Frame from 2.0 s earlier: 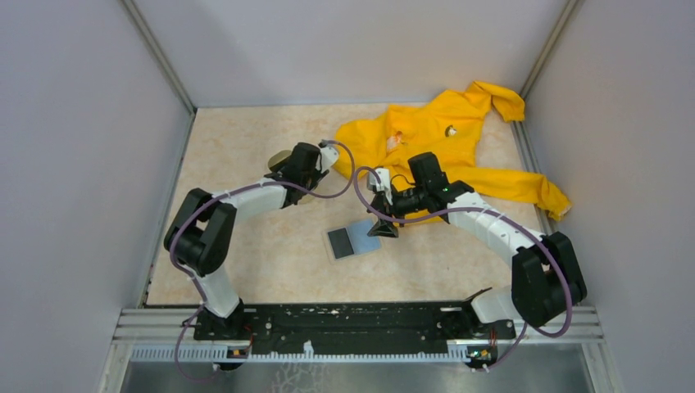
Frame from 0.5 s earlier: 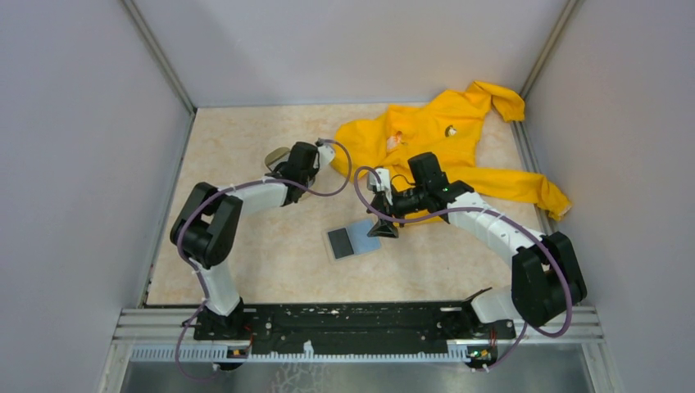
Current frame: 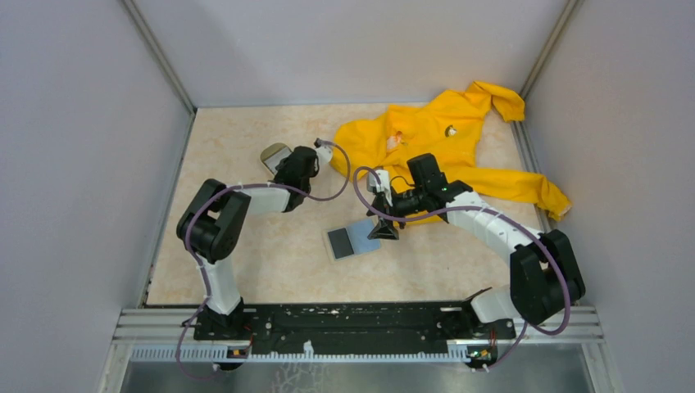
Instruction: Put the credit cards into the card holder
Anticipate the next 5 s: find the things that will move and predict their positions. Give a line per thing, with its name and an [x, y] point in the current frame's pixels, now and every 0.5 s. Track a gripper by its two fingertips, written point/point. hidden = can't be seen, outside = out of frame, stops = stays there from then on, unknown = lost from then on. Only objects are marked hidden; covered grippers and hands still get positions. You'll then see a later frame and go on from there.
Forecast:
robot's left gripper: [281, 160]/[288, 166] [278, 156]/[285, 163] [277, 154]/[287, 163] [278, 156]/[287, 163] [278, 155]/[293, 167] [279, 143]/[296, 152] [274, 147]/[287, 153] [278, 152]/[278, 153] stops

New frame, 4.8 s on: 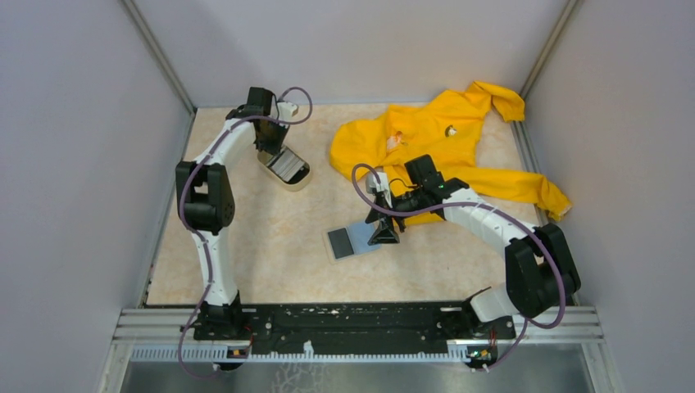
black credit card: hidden hidden hidden hidden [275, 154] [275, 154] [273, 153] [269, 148] [283, 163] [318, 203] [339, 221]
robot's left gripper: [277, 153]/[279, 154] [274, 155]/[281, 158] [270, 152]/[287, 159] [278, 154]/[283, 156] [279, 153]/[281, 154] [278, 154]/[281, 155] [275, 151]/[275, 151] [272, 147]/[272, 147] [278, 144]/[278, 144] [317, 204]/[317, 204] [335, 221]/[335, 221]
robot's right gripper: [368, 242]/[366, 223] [368, 243]/[366, 223] [368, 243]/[366, 223] [368, 243]/[366, 223] [368, 243]/[366, 223] [368, 243]/[366, 223] [368, 243]/[366, 223] [368, 243]/[366, 223] [368, 242]/[365, 222] [370, 223]/[369, 201] [365, 222]/[365, 206]

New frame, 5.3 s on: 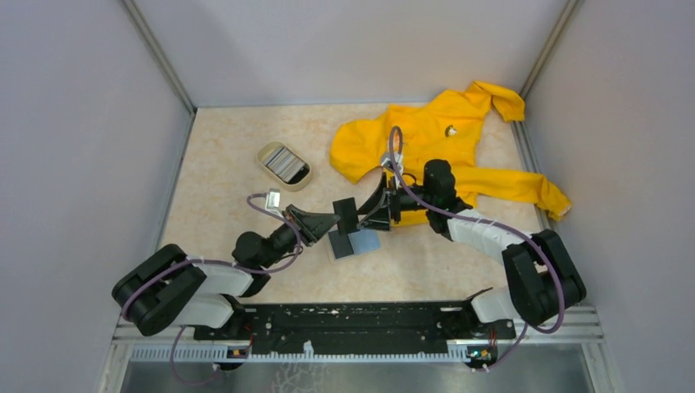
black credit card: [345, 215] [351, 216] [353, 225] [354, 232] [354, 233] [344, 251] [341, 247] [343, 242] stops
robot's left gripper: [340, 215]/[340, 215] [343, 214]/[346, 217] [334, 209]/[340, 229] [344, 229]/[346, 235] [349, 233]/[349, 233] [336, 248]/[336, 248] [335, 244]/[335, 244] [338, 241]/[338, 241] [341, 243]/[341, 243] [344, 241]/[344, 241] [348, 240]/[348, 240]
robot's right gripper: [356, 224]/[356, 212] [351, 218]/[351, 218] [353, 227]/[353, 227] [355, 234]/[355, 234] [354, 235]/[354, 235] [369, 237]/[367, 216] [380, 254]/[376, 240] stops

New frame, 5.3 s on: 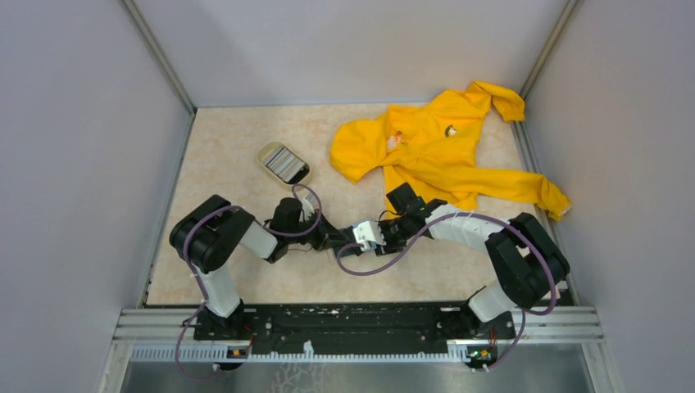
black credit card: [347, 240] [349, 240] hidden hidden hidden hidden [364, 237] stops
robot's left gripper: [349, 240]/[349, 240] [352, 239]/[352, 239] [353, 239]/[353, 239] [354, 239]/[355, 238] [353, 239]/[355, 237] [351, 235]/[353, 233] [344, 231]/[346, 230] [344, 238]/[344, 238] [351, 235]/[351, 235] [357, 233]/[357, 233] [348, 220]/[350, 220]
robot's right gripper: [380, 252]/[375, 239] [377, 252]/[374, 241] [347, 252]/[347, 251] [348, 244]/[348, 244] [352, 240]/[352, 239] [356, 236]/[356, 235] [360, 219]/[360, 219] [364, 225]/[364, 225] [366, 228]/[366, 228] [366, 228]/[366, 227] [372, 208]/[374, 200]

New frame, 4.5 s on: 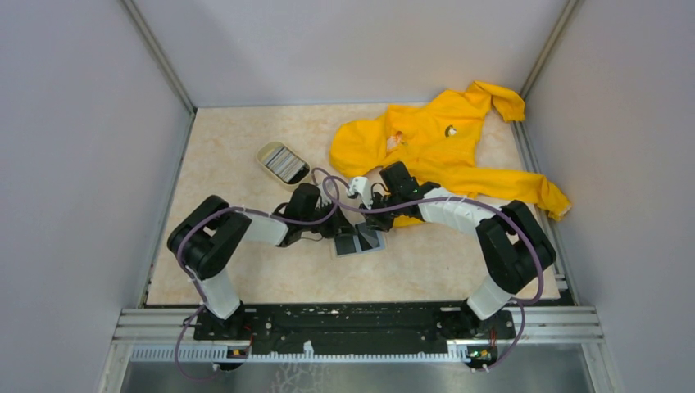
robot's left gripper: [357, 232]/[357, 232] [345, 217]/[349, 217] [329, 218]/[342, 222] [353, 238]/[357, 238] [355, 241]/[358, 240] [358, 240]/[361, 239] [360, 239]/[362, 239] [360, 239]/[362, 239] [359, 240]/[365, 239] stops
robot's right gripper: [366, 228]/[366, 227] [371, 208]/[375, 196] [367, 221]/[372, 210] [367, 227]/[374, 223] [370, 226]/[377, 224] [371, 228]/[378, 226] [369, 227]/[377, 226] [366, 224]/[371, 224] [365, 222]/[370, 223] stops

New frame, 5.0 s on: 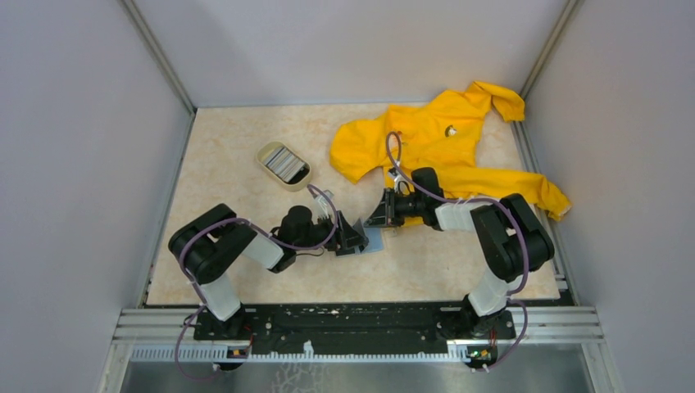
black credit card: [361, 233] [359, 233] [357, 233] [352, 235] [346, 237] stops
robot's left gripper: [357, 241]/[368, 240] [357, 240]/[367, 239] [357, 239]/[365, 238] [354, 240]/[363, 239] [351, 241]/[360, 240] [347, 244]/[356, 242] [344, 244]/[352, 242] [335, 241]/[341, 240] [322, 239]/[331, 239] [328, 238]/[333, 238] [307, 218]/[327, 219]
robot's right gripper: [365, 223]/[366, 224] [363, 226]/[364, 226] [362, 231]/[363, 231] [366, 225]/[371, 224] [363, 227]/[365, 225] [358, 240]/[361, 239] [358, 241]/[361, 239] [357, 242]/[359, 241] [358, 240]/[361, 238] [357, 237]/[359, 236] [365, 209]/[368, 204]

